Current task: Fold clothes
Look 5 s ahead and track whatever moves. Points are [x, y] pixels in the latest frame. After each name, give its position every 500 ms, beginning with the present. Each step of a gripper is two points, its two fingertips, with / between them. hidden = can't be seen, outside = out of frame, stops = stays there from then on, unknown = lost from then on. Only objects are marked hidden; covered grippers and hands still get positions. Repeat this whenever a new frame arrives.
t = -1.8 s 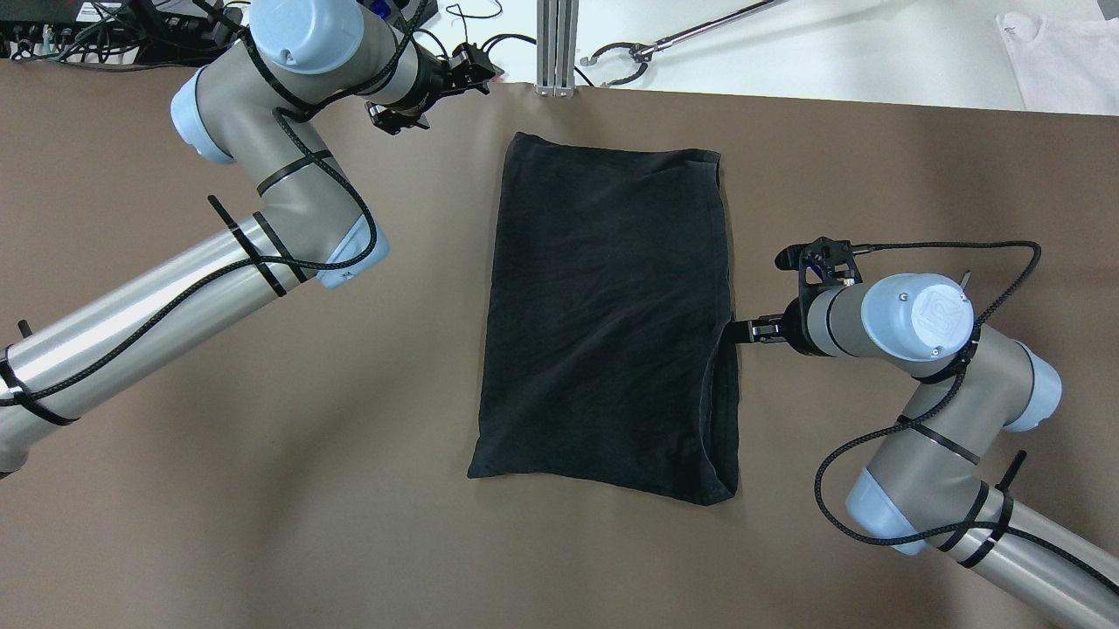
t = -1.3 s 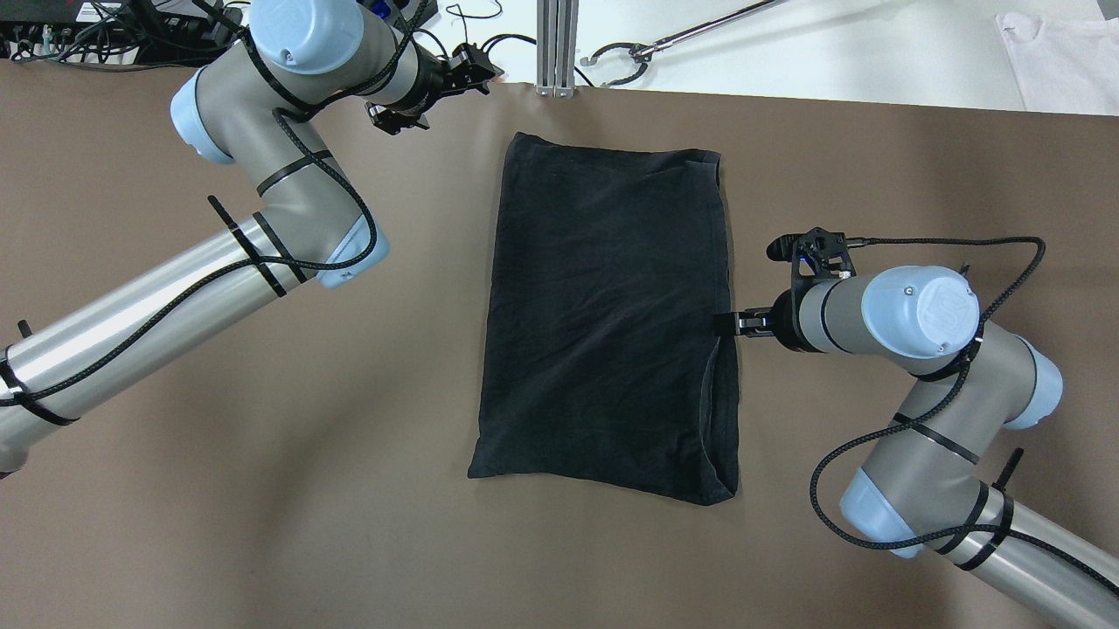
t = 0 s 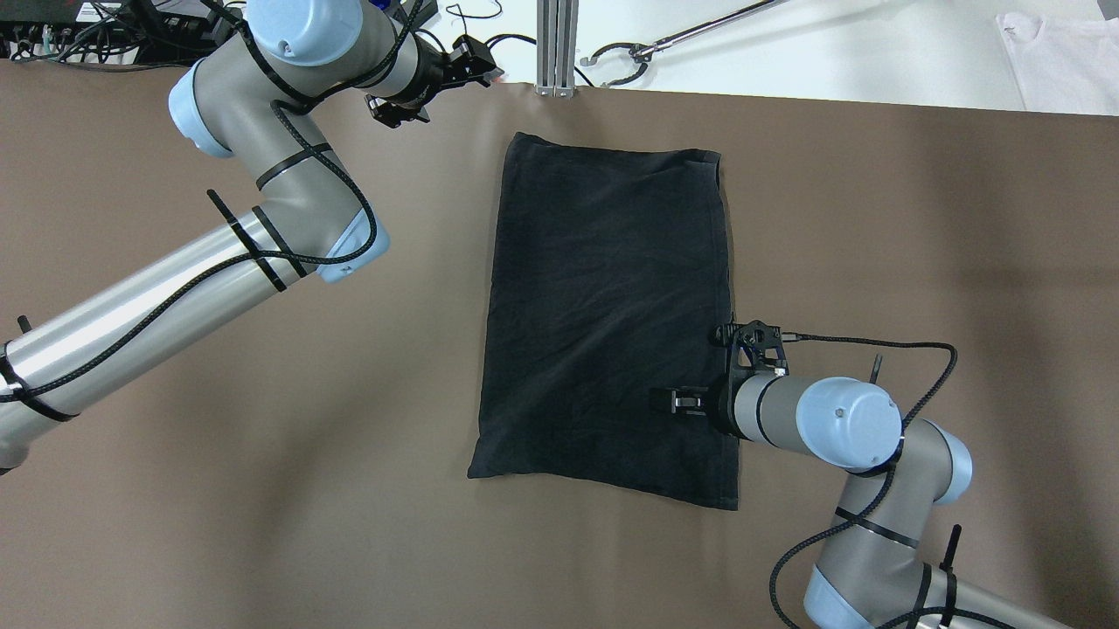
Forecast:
robot's left gripper: [429, 114]/[484, 82] [431, 114]/[486, 82] [437, 113]/[492, 80] [437, 110]/[493, 78] [442, 107]/[497, 75] [448, 102]/[504, 70] [451, 101]/[507, 68] [451, 102]/[507, 70] [453, 106]/[509, 73] stops
robot's right gripper: [656, 397]/[710, 398] [649, 401]/[702, 410] [656, 394]/[706, 408] [666, 364]/[716, 374] [651, 352]/[701, 362] [685, 362]/[734, 373] [691, 366]/[738, 377] [668, 371]/[713, 396] [654, 397]/[699, 424] [663, 426]/[708, 451] [655, 449]/[701, 472]

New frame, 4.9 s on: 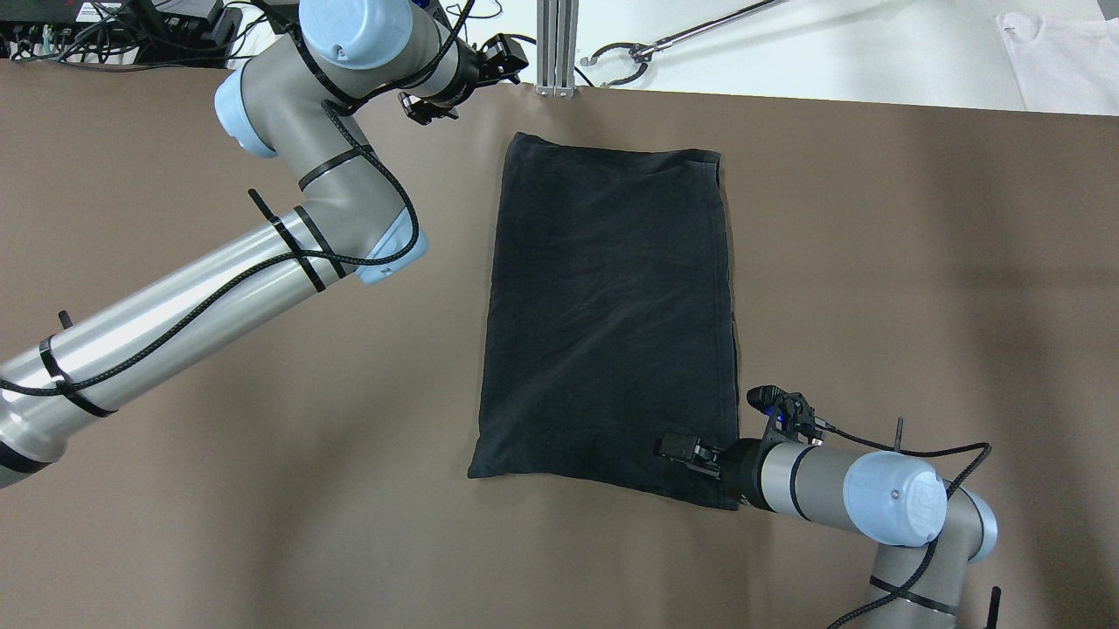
robot's left gripper: [458, 110]/[513, 78] [458, 111]/[514, 79] [459, 111]/[515, 79] [461, 112]/[517, 80] [484, 127]/[539, 89] [489, 259]/[542, 216] [455, 377]/[503, 340] [431, 422]/[477, 390] [431, 432]/[480, 402] [437, 444]/[486, 415] [444, 455]/[494, 428]
robot's right gripper: [657, 446]/[703, 468] [644, 463]/[690, 484] [641, 460]/[664, 471] [643, 449]/[644, 450] [637, 441]/[639, 442] stops

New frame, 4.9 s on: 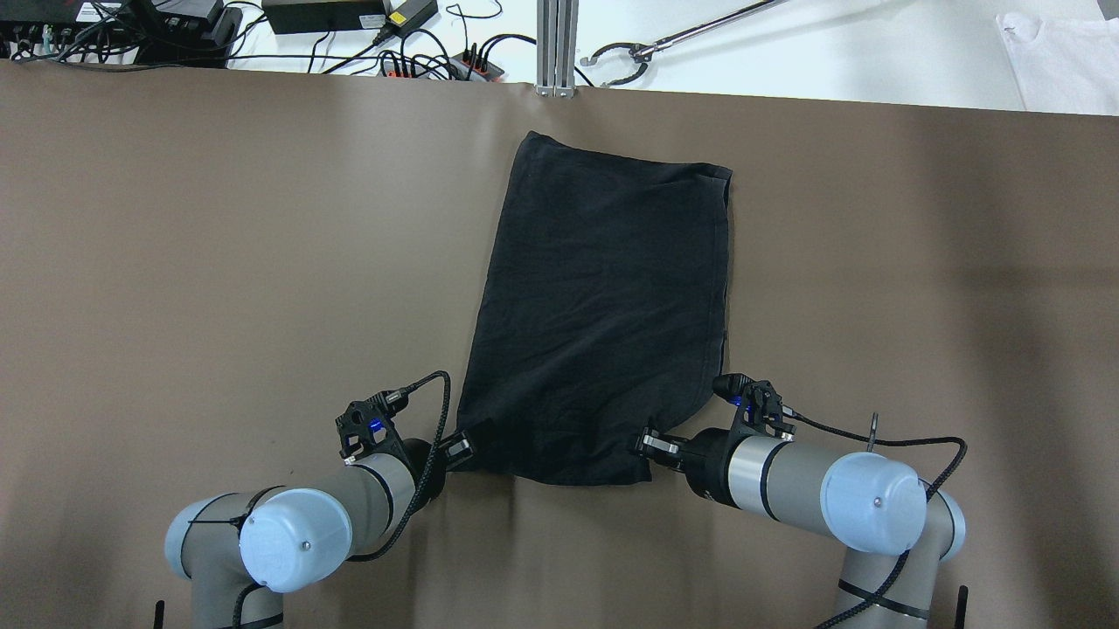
black garment: [601, 318] [601, 318] [601, 318] [599, 321] [593, 346] [587, 372] [589, 369] [590, 352] [588, 339] [587, 332] [587, 330]
robot's left gripper: [445, 454]/[494, 427] [442, 456]/[491, 429] [445, 455]/[491, 431] [473, 456]/[482, 451] [488, 453]/[490, 452] [504, 495]/[507, 493] [478, 413]/[481, 412] [494, 303]/[496, 302] [475, 261]/[477, 259] [499, 240]/[502, 239] [509, 237]/[511, 236]
robot's right gripper: [631, 442]/[632, 443] [631, 442]/[632, 442] [631, 441]/[633, 442] [630, 442]/[632, 443] [606, 487]/[607, 488] [589, 539]/[591, 540] [632, 443]/[633, 443] [658, 384]/[660, 385] [679, 344]/[680, 345] [663, 312]/[664, 313] [662, 308]/[664, 309]

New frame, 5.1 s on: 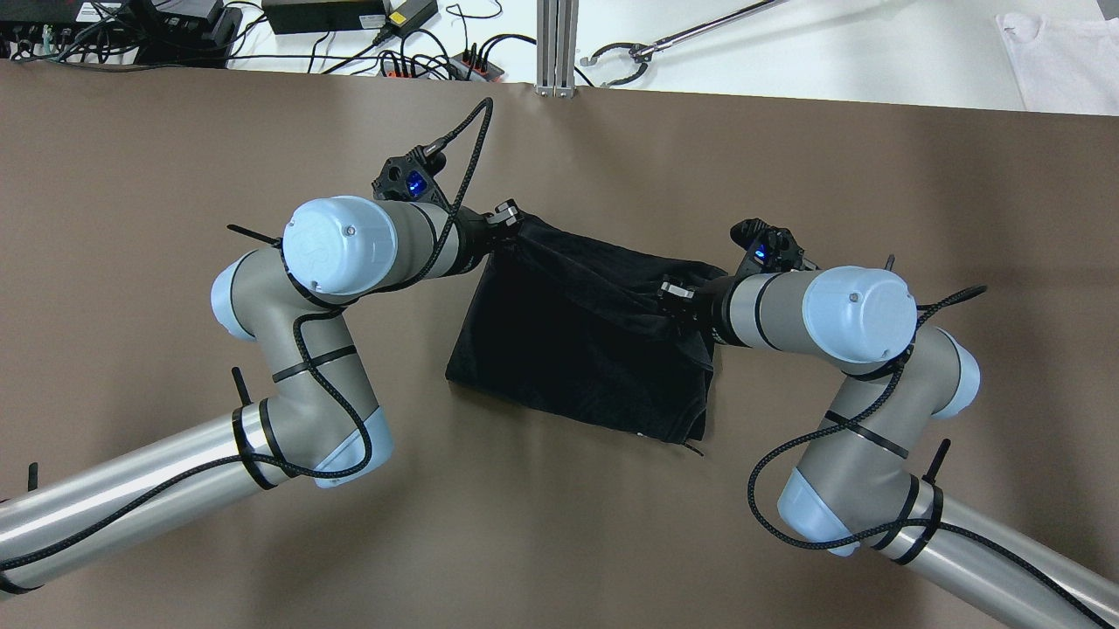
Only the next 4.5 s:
robot's left gripper: [508, 238]/[510, 236] [491, 244]/[519, 225] [454, 217]/[505, 182] [430, 201]/[482, 167] [398, 182]/[450, 150] [392, 178]/[445, 146] [391, 182]/[443, 150] [382, 174]/[435, 143] [232, 134]/[289, 114] [17, 113]/[89, 111]
robot's right gripper: [662, 307]/[665, 309] [648, 292]/[687, 314] [618, 283]/[669, 309] [588, 292]/[640, 313] [573, 299]/[626, 318] [606, 279]/[659, 291] [673, 234]/[726, 244] [746, 208]/[800, 211] [885, 223]/[941, 205] [1030, 230]/[1091, 202]

